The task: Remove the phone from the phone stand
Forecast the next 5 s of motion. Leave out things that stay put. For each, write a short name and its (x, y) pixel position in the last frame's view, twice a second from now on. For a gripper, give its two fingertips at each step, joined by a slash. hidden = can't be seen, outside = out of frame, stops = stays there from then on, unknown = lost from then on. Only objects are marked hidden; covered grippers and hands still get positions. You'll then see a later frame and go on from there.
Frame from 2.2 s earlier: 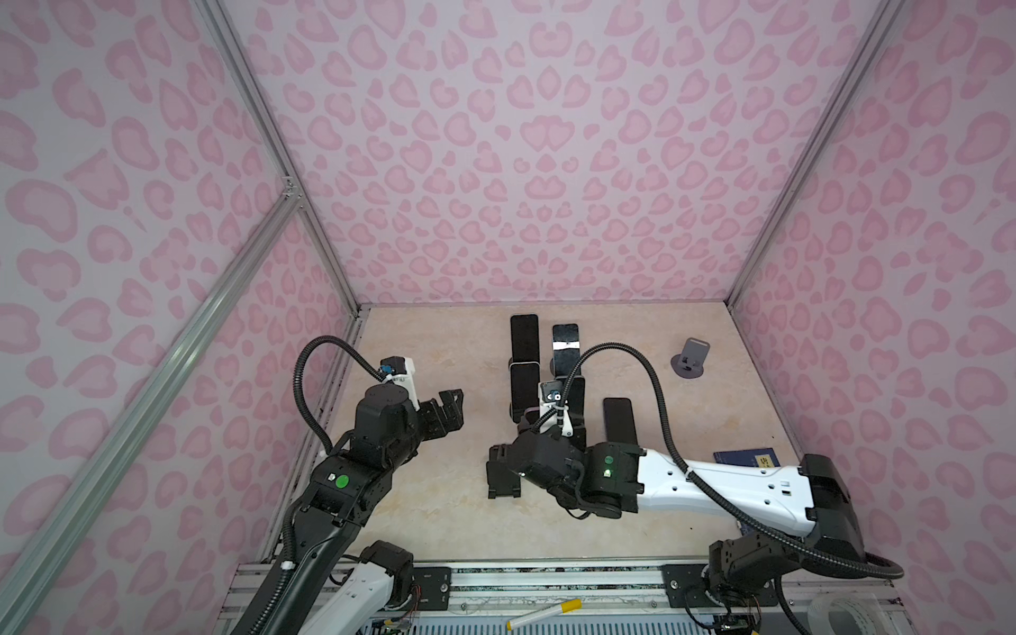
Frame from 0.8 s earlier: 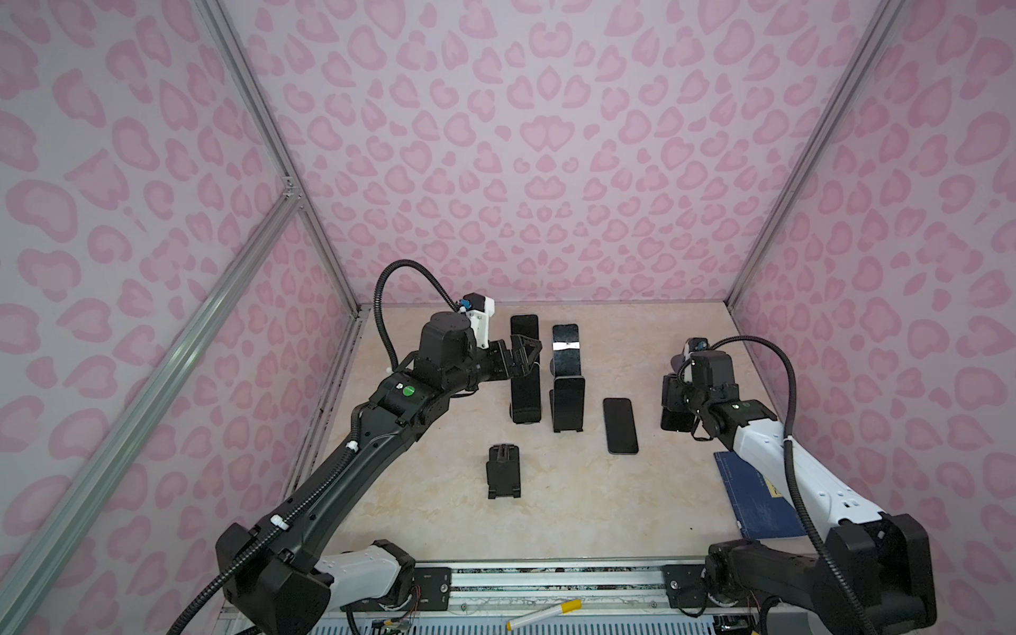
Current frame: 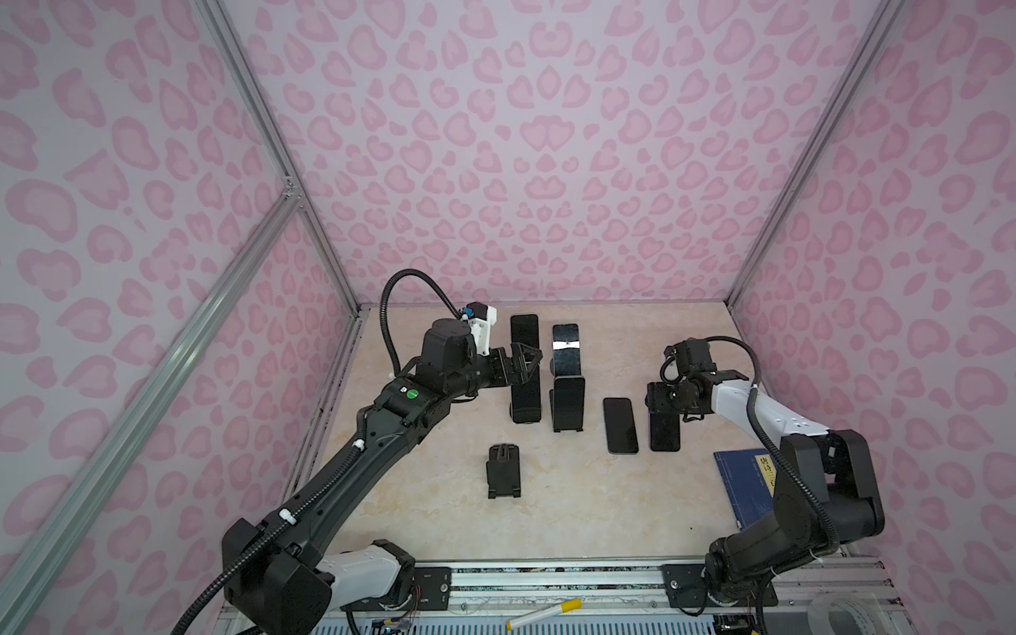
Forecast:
robot's left gripper: (509, 359)/(542, 355) (509, 363)/(542, 358) (509, 362)/(542, 358) (506, 362)/(539, 357) (505, 361)/(537, 356) (486, 353)/(522, 348) (452, 353)/(491, 342) (426, 361)/(462, 341) stops
robot's right gripper: (647, 402)/(675, 402) (644, 405)/(670, 406) (638, 410)/(664, 410) (632, 406)/(660, 406) (635, 393)/(666, 395) (647, 378)/(686, 384) (603, 416)/(646, 419) (522, 442)/(569, 438) (485, 451)/(531, 443) (471, 460)/(516, 452) (481, 466)/(522, 461)

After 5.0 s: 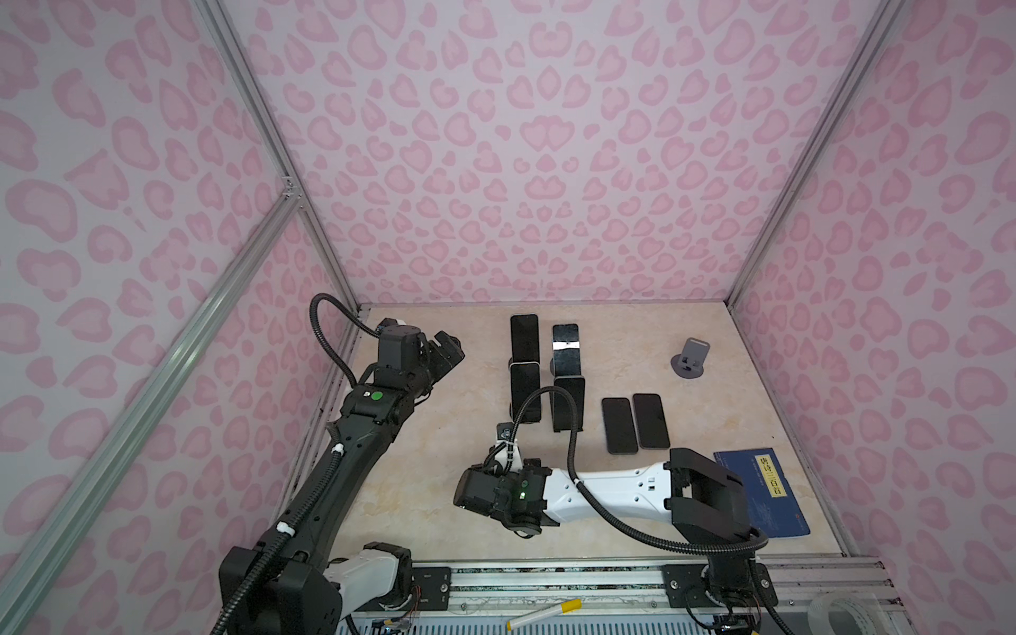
black folding phone stand: (503, 471) (503, 471) (503, 471) (503, 471) (507, 466) (531, 446) (604, 389) (649, 351) (640, 338) (639, 340) (643, 349)
robot's left gripper: (429, 367)/(458, 341) (429, 365)/(458, 340) (430, 365)/(459, 339) (431, 364)/(459, 339) (432, 363)/(461, 338) (442, 359)/(469, 336) (472, 356)/(500, 339) (483, 355)/(511, 342) (484, 355)/(512, 342) (484, 356)/(512, 343) (473, 354)/(501, 339)
robot's right gripper: (481, 466)/(522, 461) (489, 466)/(525, 464) (485, 484)/(519, 469) (487, 479)/(517, 471) (494, 475)/(523, 466) (520, 464)/(551, 455) (591, 393)/(624, 389) (642, 353)/(671, 355) (634, 332)/(659, 336) (628, 332)/(651, 334) (633, 344)/(657, 349)

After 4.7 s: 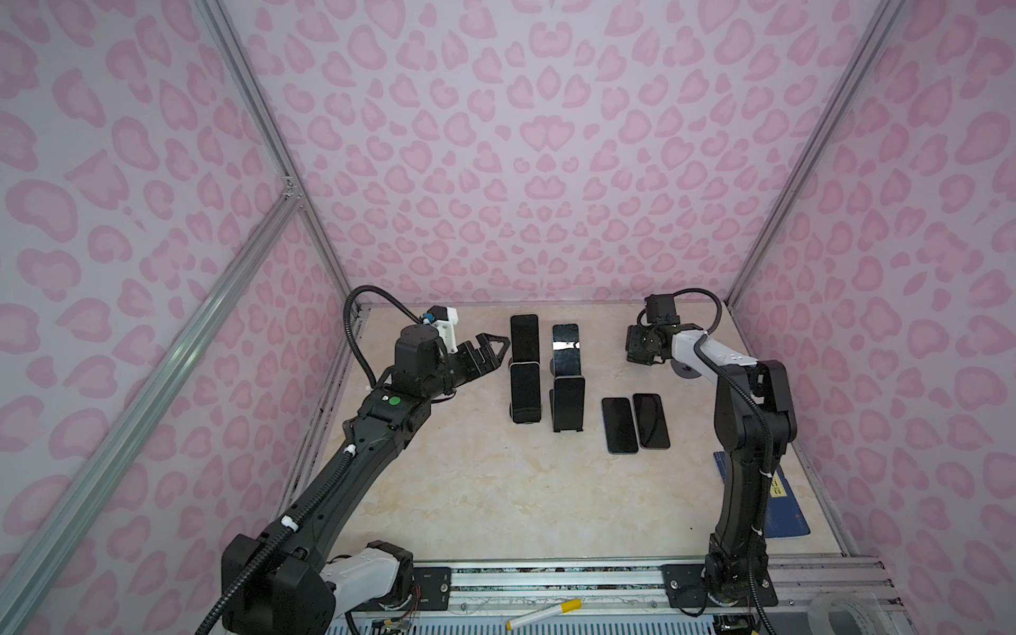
robot's left gripper: (481, 355)/(509, 342) (473, 354)/(500, 339) (481, 355)/(508, 341) (486, 354)/(517, 346) (477, 355)/(510, 346) (483, 360)/(515, 350) (483, 358)/(513, 348) (478, 358)/(506, 344) (461, 351)/(490, 337) (451, 350)/(479, 332) (455, 351)/(480, 333)
robot's right gripper: (630, 340)/(654, 342) (631, 352)/(658, 357) (630, 318)/(668, 325) (605, 370)/(646, 369) (583, 403)/(620, 401) (580, 408)/(618, 405) (554, 400)/(589, 393) (576, 407)/(614, 397) (582, 409)/(620, 397) (578, 397)/(618, 390) (561, 390)/(600, 384)

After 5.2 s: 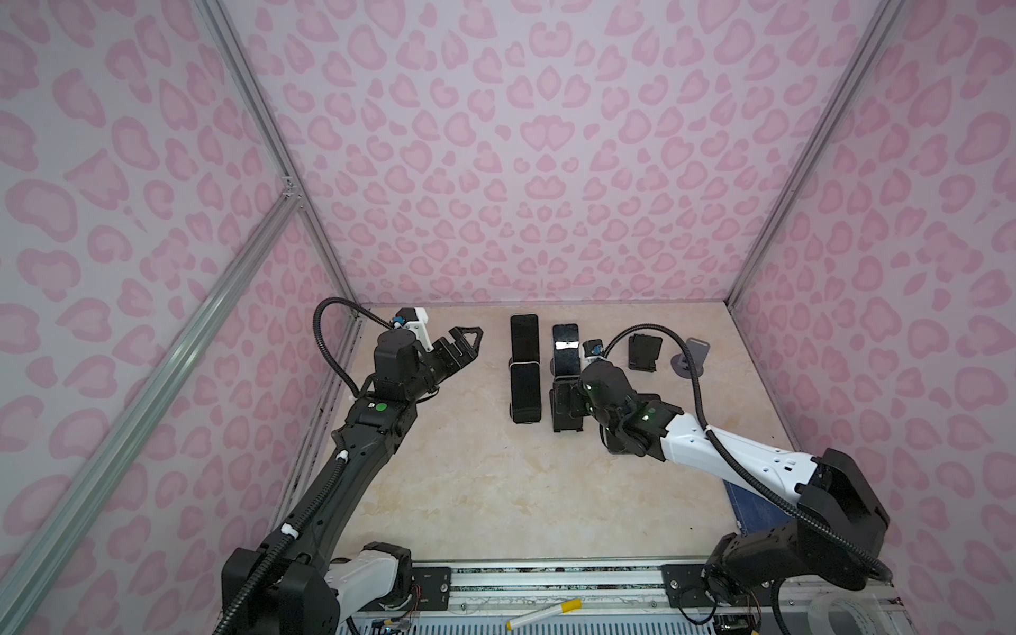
black phone: (568, 403) (568, 403) (568, 403) (568, 403) (568, 403) (572, 400) (587, 407) (606, 430) (607, 457) (595, 477) (591, 484)
robot's left gripper: (456, 349)/(481, 331) (457, 348)/(482, 330) (457, 348)/(481, 329) (457, 348)/(480, 329) (458, 346)/(480, 328) (460, 347)/(482, 328) (464, 349)/(485, 330) (489, 355)/(514, 341) (497, 358)/(523, 347) stops
robot's right gripper: (554, 385)/(593, 379) (548, 386)/(586, 380) (548, 389)/(583, 384) (552, 388)/(582, 385) (554, 389)/(582, 385) (556, 382)/(585, 378) (576, 390)/(605, 386) (598, 414)/(628, 410) (593, 442)/(623, 438) (580, 460)/(608, 456) (574, 463)/(602, 460)

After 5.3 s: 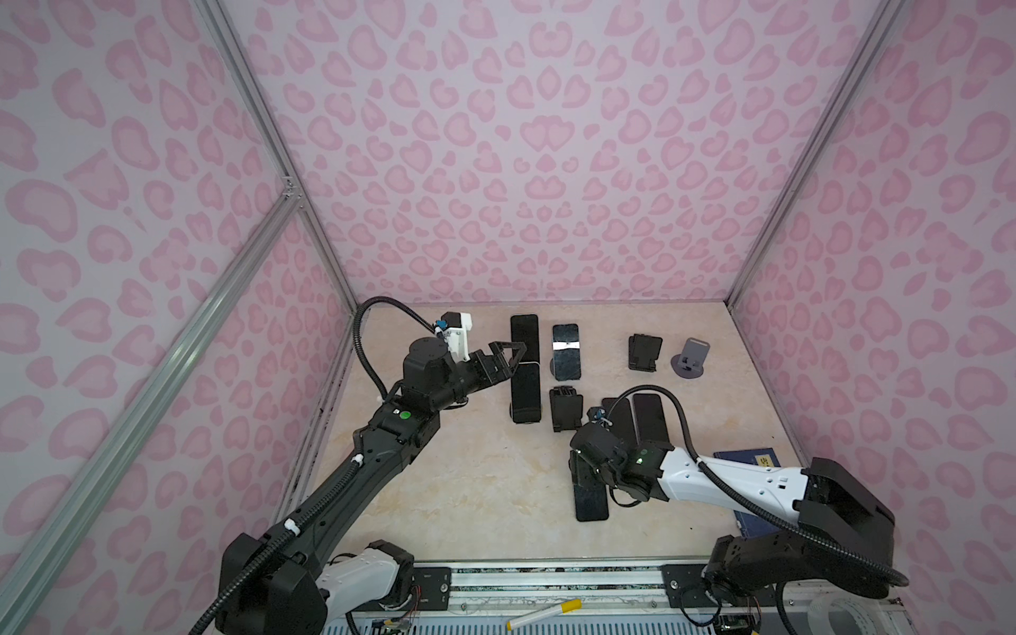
robot's left gripper: (499, 358)/(525, 347) (499, 358)/(526, 348) (501, 360)/(527, 348) (502, 361)/(527, 349) (498, 363)/(525, 350) (474, 368)/(509, 356) (476, 362)/(517, 357) (485, 372)/(528, 370) (507, 378)/(548, 378) (509, 374)/(548, 373) (508, 370)/(548, 370)
robot's right gripper: (571, 464)/(599, 461) (570, 465)/(597, 463) (572, 467)/(601, 467) (569, 456)/(601, 457) (593, 434)/(629, 437) (610, 449)/(650, 452) (633, 423)/(673, 429) (632, 423)/(669, 429) (645, 425)/(682, 434) stops

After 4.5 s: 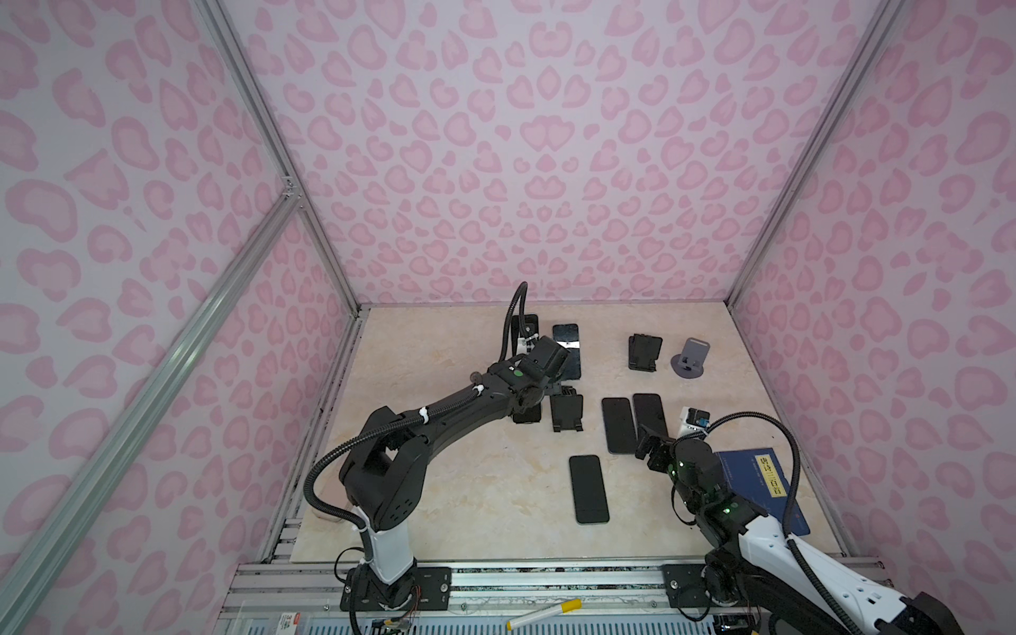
black phone with silver rim: (525, 392) (525, 392) (525, 392) (526, 390) (525, 394) (522, 410) (522, 436) (529, 460) (542, 478) (550, 487) (550, 491)
robot's left gripper: (509, 373)/(548, 372) (509, 371)/(548, 370) (510, 372)/(544, 371) (509, 372)/(539, 370) (508, 365)/(540, 364) (501, 390)/(534, 389) (507, 409)/(540, 410) (513, 433)/(545, 434) (530, 452)/(562, 453) (535, 460)/(567, 458) (533, 465)/(565, 464)

